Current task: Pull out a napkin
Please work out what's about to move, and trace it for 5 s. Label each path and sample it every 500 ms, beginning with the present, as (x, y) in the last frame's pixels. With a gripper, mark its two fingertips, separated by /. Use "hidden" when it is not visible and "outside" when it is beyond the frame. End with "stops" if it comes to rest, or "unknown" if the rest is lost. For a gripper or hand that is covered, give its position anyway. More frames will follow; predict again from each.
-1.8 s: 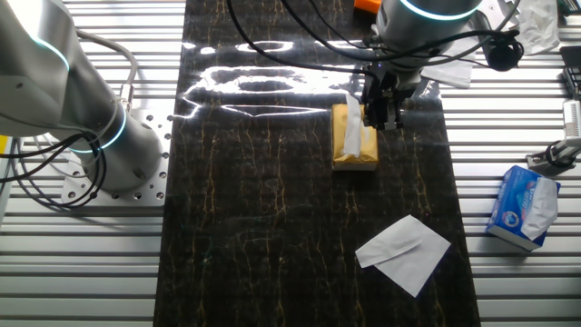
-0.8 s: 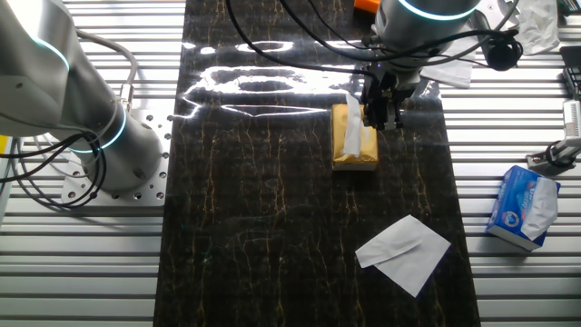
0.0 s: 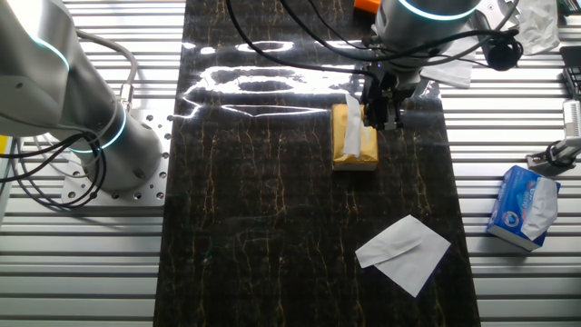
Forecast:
gripper: (369, 123)/(369, 123) (369, 123)/(369, 123) (369, 123)/(369, 123) (369, 123)/(369, 123) (369, 123)/(369, 123) (369, 123)/(369, 123) (369, 123)/(369, 123) (369, 123)/(369, 123) (370, 121)/(370, 121) (371, 117)/(371, 117) (375, 100)/(375, 100)

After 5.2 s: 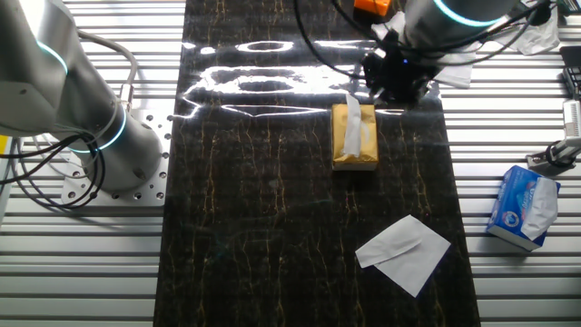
gripper: (374, 99)/(375, 100) (351, 87)/(362, 95) (332, 82)/(360, 94) (301, 83)/(345, 89) (298, 106)/(337, 107) (314, 107)/(353, 109) (318, 115)/(357, 117) (325, 113)/(354, 116) (329, 118)/(358, 121) (332, 121)/(361, 124) (333, 121)/(361, 124)

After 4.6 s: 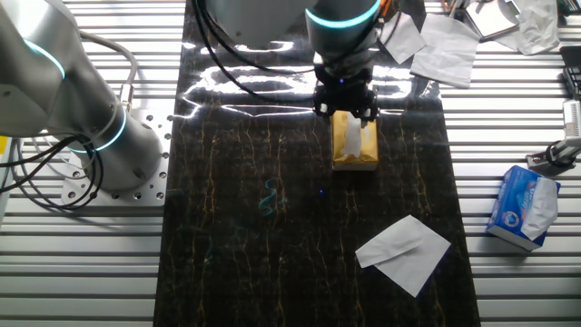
gripper: (332, 121)/(361, 125) (333, 120)/(362, 124) (336, 122)/(364, 126) (337, 121)/(365, 125) (340, 121)/(363, 125) (342, 122)/(360, 125) (347, 123)/(355, 125) (351, 124)/(351, 124) (352, 122)/(352, 122) stops

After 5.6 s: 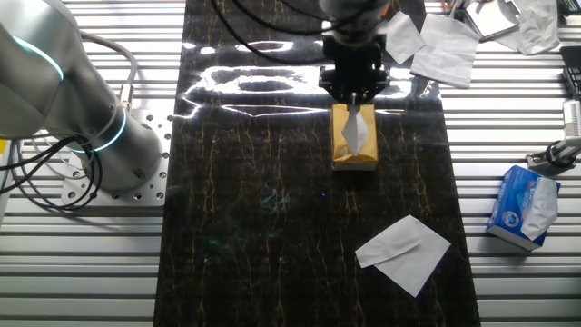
white paper napkin: (355, 126) (356, 125) (357, 122) (350, 115) (341, 108) (333, 99) (330, 83) (334, 69) (341, 61) (349, 56) (345, 44)
gripper: (354, 110)/(354, 110) (354, 104)/(354, 104) (353, 101)/(353, 101) (352, 94)/(352, 94) (352, 88)/(352, 88) (350, 81)/(350, 81) (354, 69)/(354, 69) (355, 57)/(355, 57) (353, 49)/(353, 49) (352, 32)/(352, 32) (351, 27)/(351, 27)

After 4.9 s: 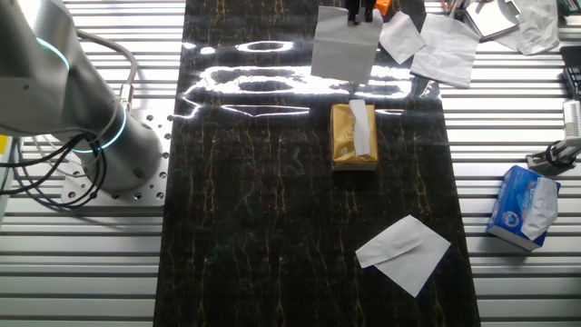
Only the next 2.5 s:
white paper napkin: (346, 45) (343, 40) (345, 44) (342, 39) (339, 49) (336, 60)
gripper: (351, 25)/(351, 25) (349, 27)/(349, 27) (349, 31)/(349, 31) (350, 31)/(350, 31) (349, 29)/(350, 35) (347, 22)/(351, 43)

